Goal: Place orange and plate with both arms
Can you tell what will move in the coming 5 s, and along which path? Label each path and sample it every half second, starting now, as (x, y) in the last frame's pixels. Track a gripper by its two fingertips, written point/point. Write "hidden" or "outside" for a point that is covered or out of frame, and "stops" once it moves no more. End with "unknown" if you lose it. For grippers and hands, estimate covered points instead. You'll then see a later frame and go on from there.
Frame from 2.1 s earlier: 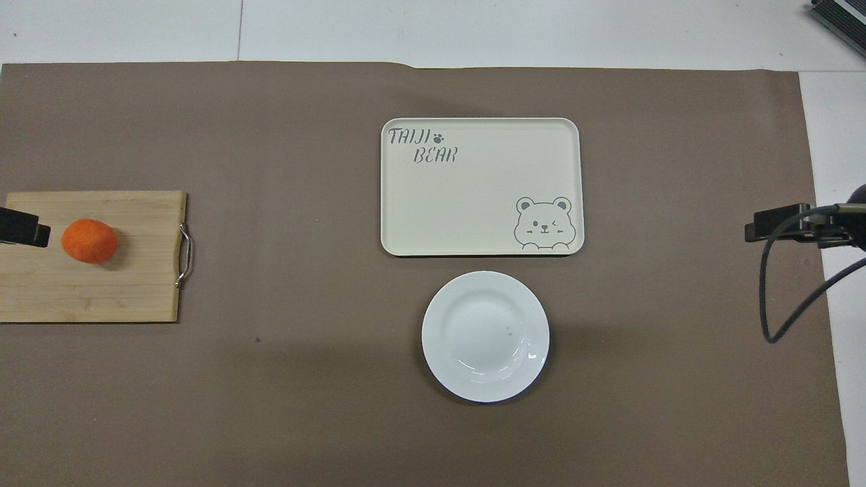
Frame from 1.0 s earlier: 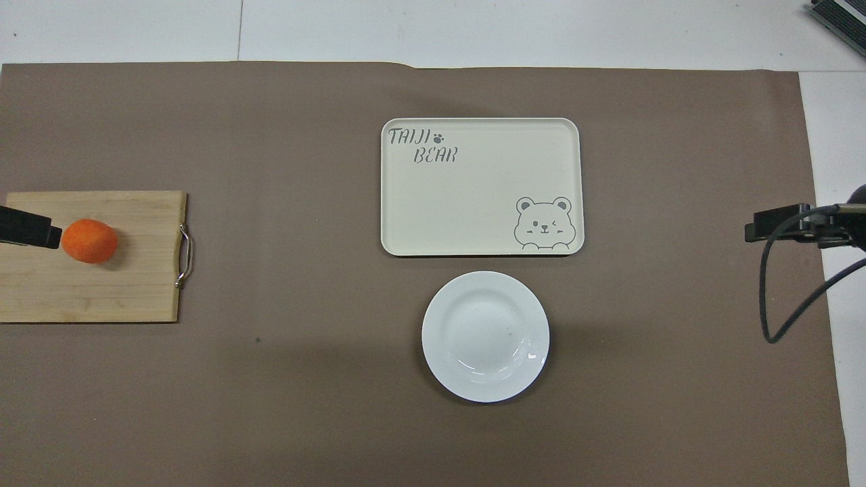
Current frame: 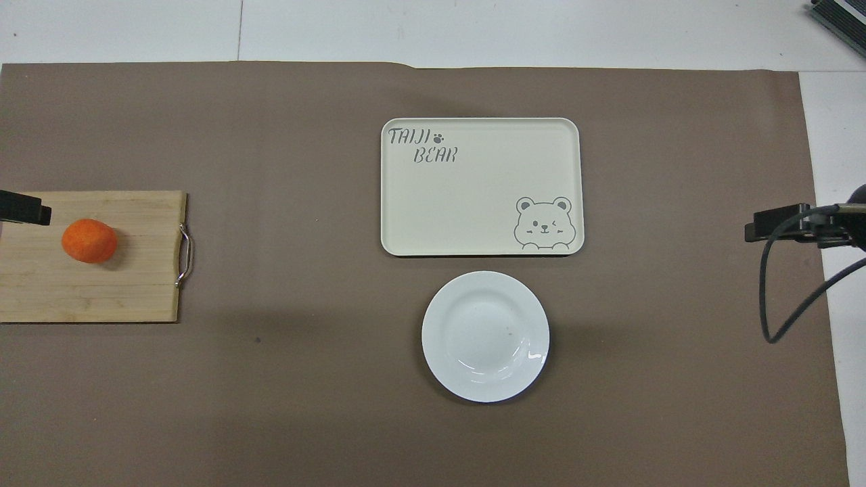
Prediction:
orange: (89, 241) (89, 241) (89, 241) (89, 241) (90, 238) (102, 223) (153, 223) (269, 259) (338, 291) hidden (476, 333)
robot's left gripper: (40, 214)/outside (72, 213)/(10, 208) (106, 226)/(54, 220) (114, 235)/(64, 229) (108, 235)/(67, 229) (117, 213)/(73, 202) (178, 220)/(133, 206) (295, 251)/(251, 236) (401, 301)/(356, 286) (493, 328)/(452, 314) (505, 331)/(466, 316)

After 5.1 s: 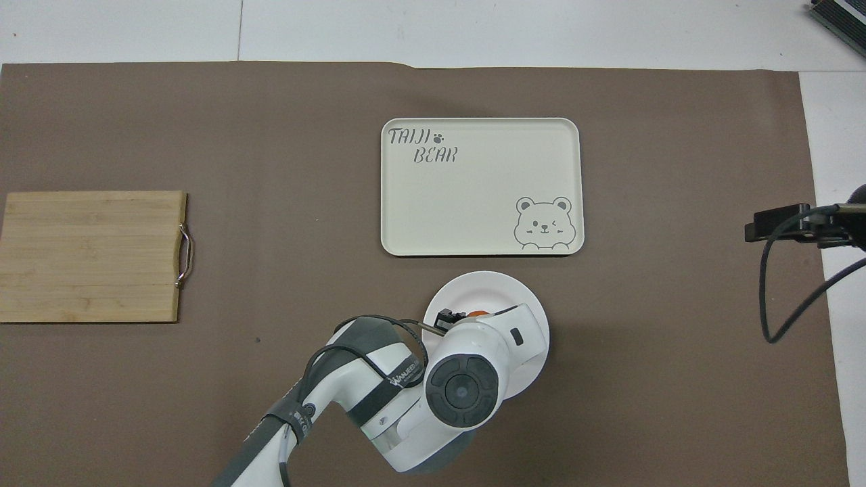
orange: (476, 333) hidden (466, 355) stops
robot's left gripper: (505, 331)/(465, 316) (511, 321)/(462, 304) (445, 282)/(392, 269) (321, 242)/(263, 227) (190, 218)/(124, 199) (85, 222)/(3, 202) stops
robot's right gripper: (819, 239)/(751, 233) (819, 239)/(751, 233) (819, 239)/(751, 233) (819, 239)/(751, 233) (819, 239)/(751, 233) (806, 241)/(738, 237) (665, 272)/(615, 275) (594, 297)/(556, 294) (566, 315)/(535, 315) (551, 325)/(522, 322) (540, 331)/(512, 329)

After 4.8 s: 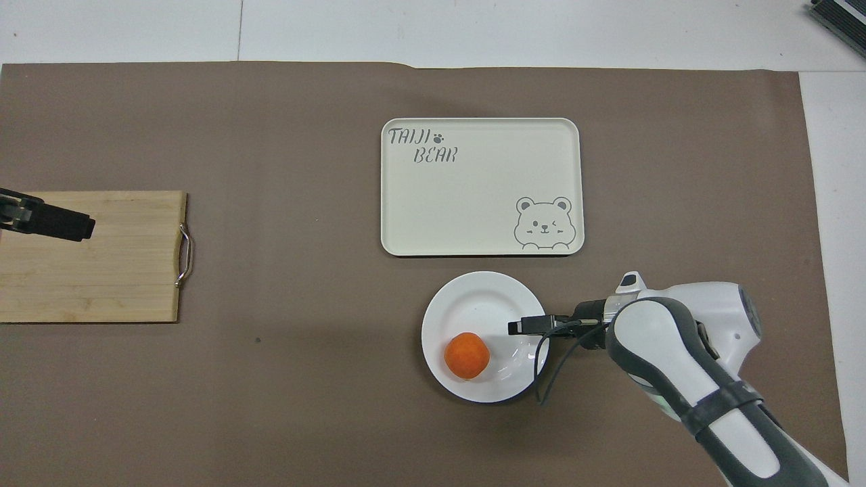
orange: (467, 356) (461, 355) (456, 351) (448, 326) (450, 278) (466, 236) (464, 171) (429, 160) (428, 178) (443, 181) (449, 179)
round white plate: (486, 335) (480, 337) (478, 335) (476, 319) (484, 284) (504, 237) (499, 175) (460, 164) (458, 180) (472, 184) (474, 184)
robot's right gripper: (540, 331)/(511, 328) (530, 331)/(516, 329) (526, 327)/(523, 327) (522, 309)/(519, 309) (534, 279)/(532, 279) (557, 229)/(555, 229) (549, 173)/(547, 172) (509, 164)/(506, 163) (504, 185)/(501, 184) (522, 182)/(517, 181) (549, 176)/(523, 171)

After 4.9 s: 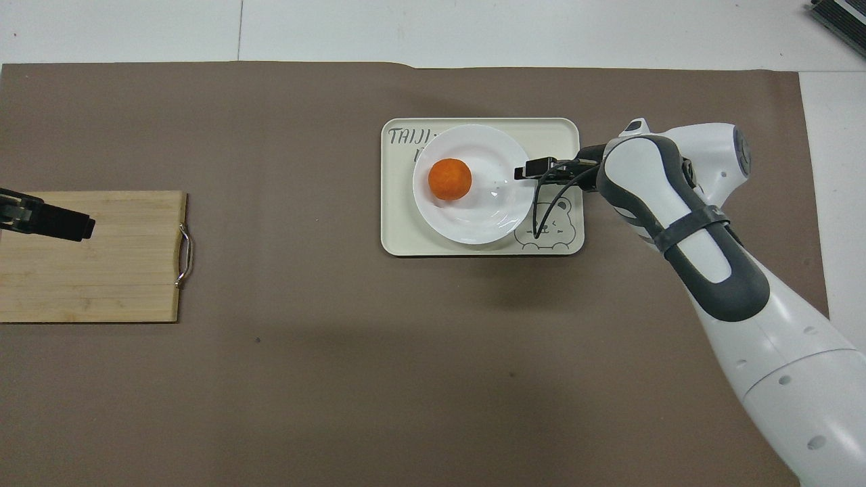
robot's right gripper: (540, 178)/(519, 174) (596, 156)/(557, 155) (685, 156)/(638, 162) (772, 173)/(718, 176) (813, 200)/(744, 193) (810, 225)/(736, 213) (838, 252)/(760, 246) (823, 253)/(747, 248) (835, 265)/(757, 261) stops

